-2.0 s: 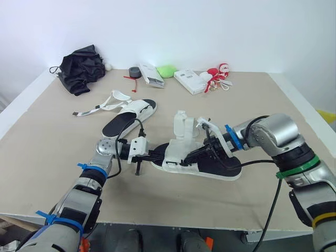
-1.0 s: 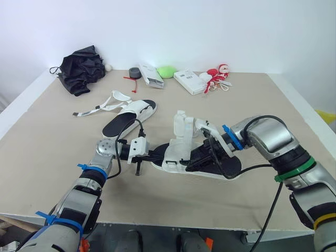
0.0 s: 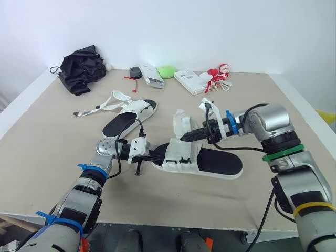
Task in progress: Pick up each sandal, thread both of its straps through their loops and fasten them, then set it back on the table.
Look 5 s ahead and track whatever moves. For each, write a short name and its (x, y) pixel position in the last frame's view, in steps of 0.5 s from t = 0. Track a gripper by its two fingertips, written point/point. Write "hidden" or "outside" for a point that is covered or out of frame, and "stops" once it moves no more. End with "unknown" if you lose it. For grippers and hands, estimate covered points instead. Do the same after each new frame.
right gripper: (180, 139)/(181, 140) (181, 149)/(182, 150) (180, 148)/(181, 149) (176, 146)/(177, 148) (176, 152)/(178, 153) (173, 161)/(174, 162) (174, 171)/(176, 170) (176, 181)/(178, 177) (176, 188)/(178, 184) (171, 170)/(173, 170) (170, 141)/(172, 142)

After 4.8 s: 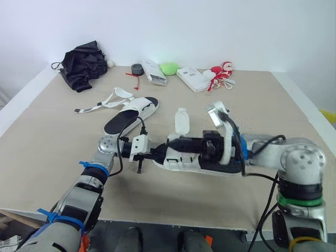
right gripper: (166, 143)/(168, 144) (176, 137)/(177, 138) (178, 134)/(180, 135) (181, 130)/(183, 131) (185, 127)/(188, 129) (190, 122)/(194, 128) (188, 119)/(191, 122) (176, 118)/(178, 120) (168, 114)/(169, 115) (165, 105)/(167, 106) (165, 105)/(167, 106)

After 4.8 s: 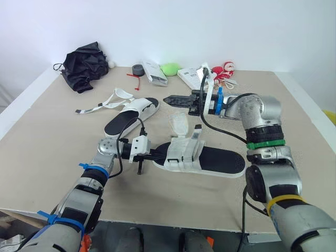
right gripper: (163, 100)/(165, 101) (169, 113)/(171, 114) (175, 126)/(177, 127) (178, 134)/(179, 135) (175, 131)/(177, 132) (173, 129)/(175, 130) (165, 116)/(166, 117) (165, 107)/(168, 109) (168, 120)/(172, 121) (170, 147)/(173, 142) (184, 139)/(183, 143)

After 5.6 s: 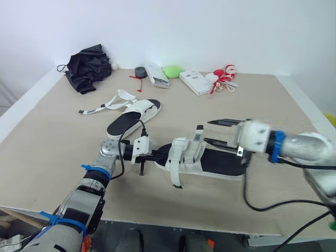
right gripper: (207, 122)/(203, 139) (196, 144)/(194, 154) (185, 166)/(184, 170) (174, 187)/(175, 185) (173, 146)/(174, 147) (170, 157)/(172, 159) (170, 162)/(172, 163) (170, 163)/(171, 164) (169, 166)/(170, 166) (170, 165)/(171, 166) (171, 164)/(172, 165)

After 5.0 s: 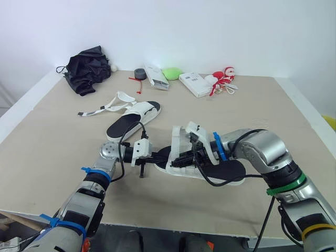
right gripper: (171, 164)/(172, 165) (165, 163)/(166, 162) (160, 161)/(160, 159) (159, 156)/(160, 154) (167, 146)/(168, 146) (174, 142)/(176, 143) (175, 144)/(177, 145) (171, 153)/(175, 147) (170, 156)/(173, 153) (169, 154)/(170, 155) (170, 156)/(172, 157)

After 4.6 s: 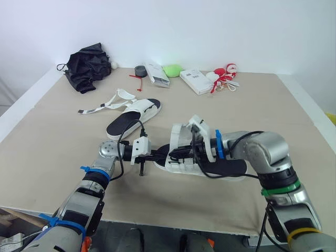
right gripper: (169, 154)/(170, 155) (171, 156)/(172, 157) (169, 153)/(171, 154) (169, 153)/(170, 154) (169, 153)/(170, 154) (169, 154)/(170, 155) (170, 163)/(171, 164) (168, 166)/(170, 167) (166, 154)/(168, 155) (166, 147)/(168, 148) (167, 157)/(169, 158)

